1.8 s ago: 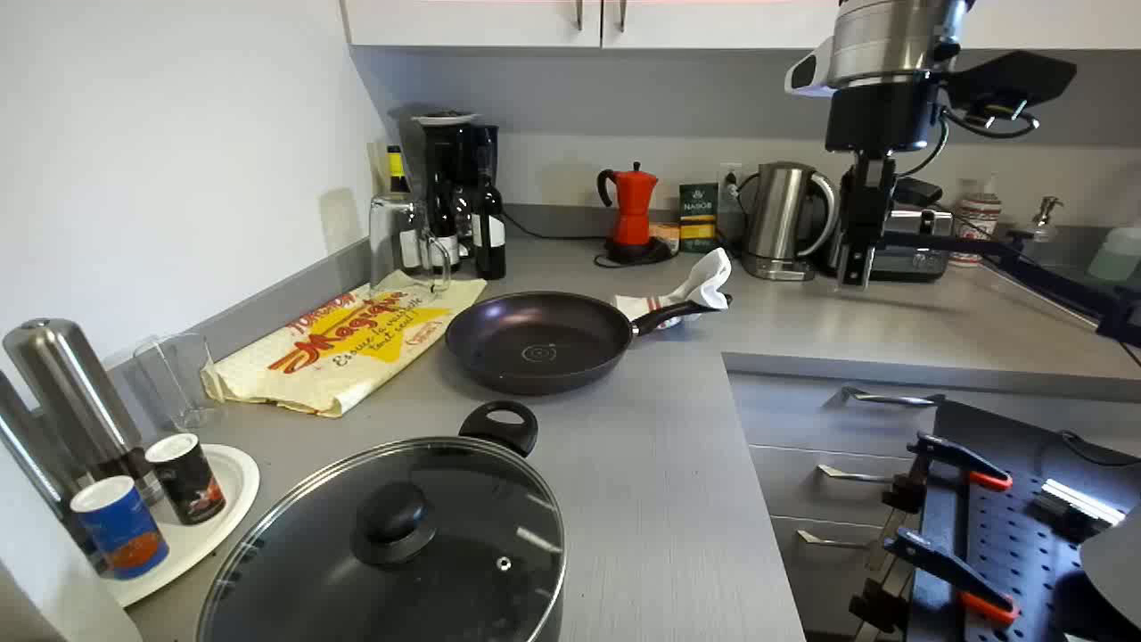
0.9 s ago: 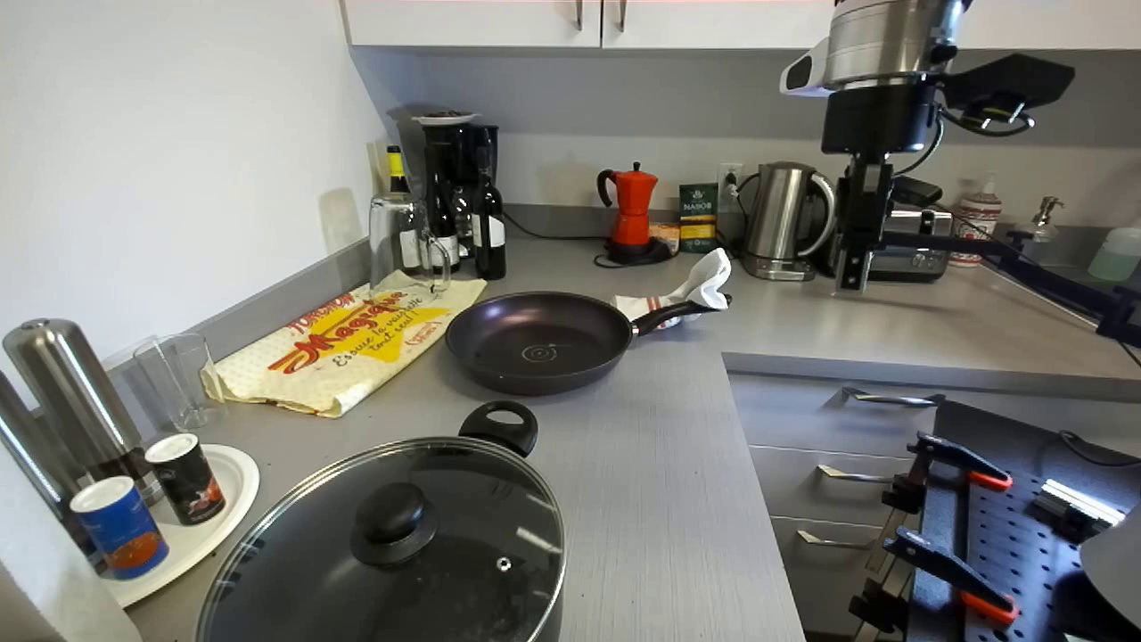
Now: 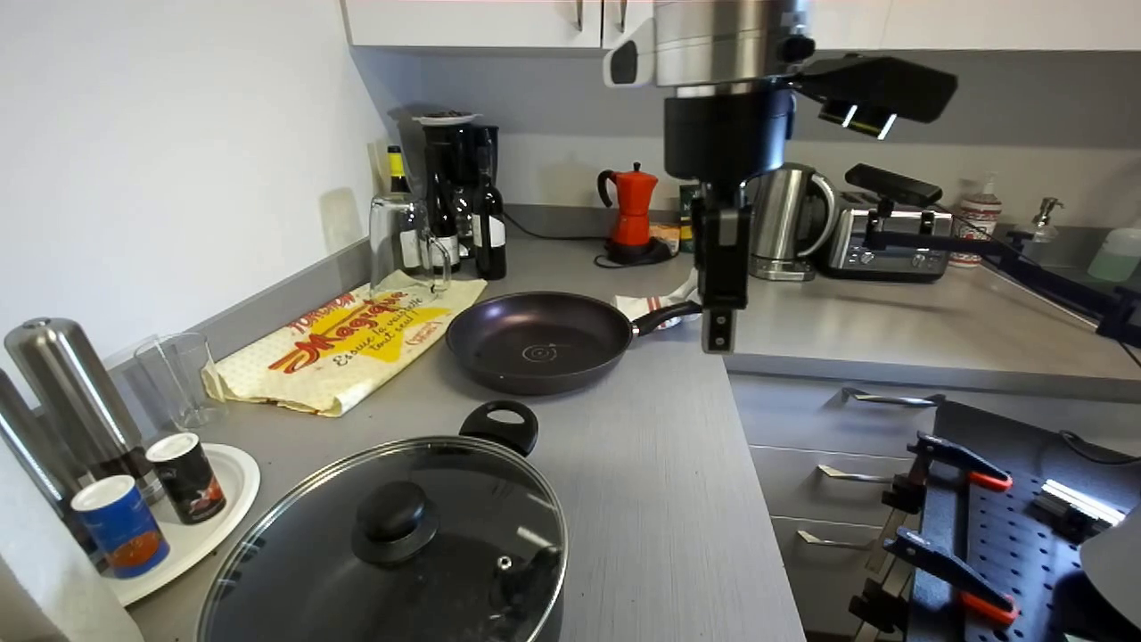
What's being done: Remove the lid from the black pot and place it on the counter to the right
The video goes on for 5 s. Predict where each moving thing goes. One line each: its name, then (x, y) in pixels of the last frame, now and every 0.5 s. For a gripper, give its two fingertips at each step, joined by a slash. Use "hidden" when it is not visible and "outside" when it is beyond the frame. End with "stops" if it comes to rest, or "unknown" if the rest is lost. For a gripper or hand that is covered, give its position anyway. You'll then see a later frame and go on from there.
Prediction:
glass lid with black knob: (385, 556) (385, 556) (385, 556) (385, 556) (385, 556) (381, 560) (369, 571) (362, 574) stops
black pot: (389, 567) (389, 567) (389, 567) (389, 567) (389, 567) (385, 569) (374, 575) stops
gripper: (707, 298)/(713, 351) (595, 324)/(584, 382) (526, 388)/(510, 469) (485, 453)/(466, 555) (455, 479)/(428, 590) (433, 485)/(402, 593) (421, 500)/(407, 546) (422, 510)/(408, 560) (415, 499)/(381, 613) (401, 497)/(364, 613) (397, 512)/(379, 572)

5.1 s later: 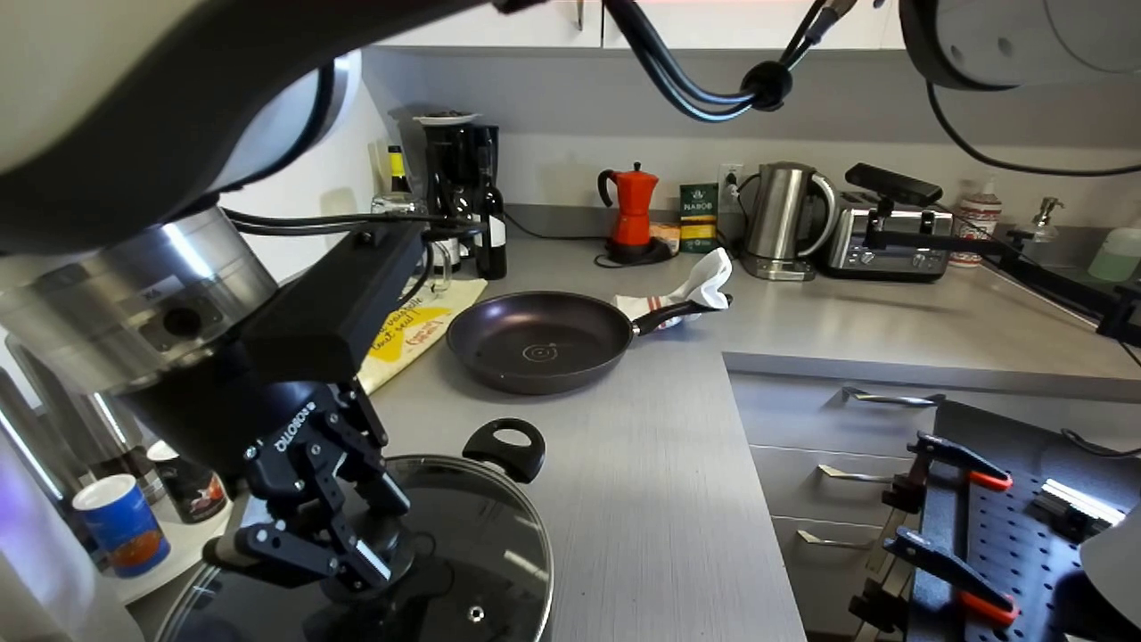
glass lid with black knob: (360, 578) (349, 568) (326, 525) (416, 448) (497, 388) (588, 361) (686, 395) (710, 419) (694, 443) (679, 467) (673, 481)
gripper: (397, 512)/(379, 572) (389, 508)/(371, 571) (371, 433)/(348, 494) (447, 350)/(432, 393) (524, 313)/(513, 345) (612, 305)/(602, 330) (712, 351)/(705, 376) (729, 377)/(721, 400) (718, 407)/(710, 431) (692, 426)/(684, 451) (680, 447)/(672, 473)

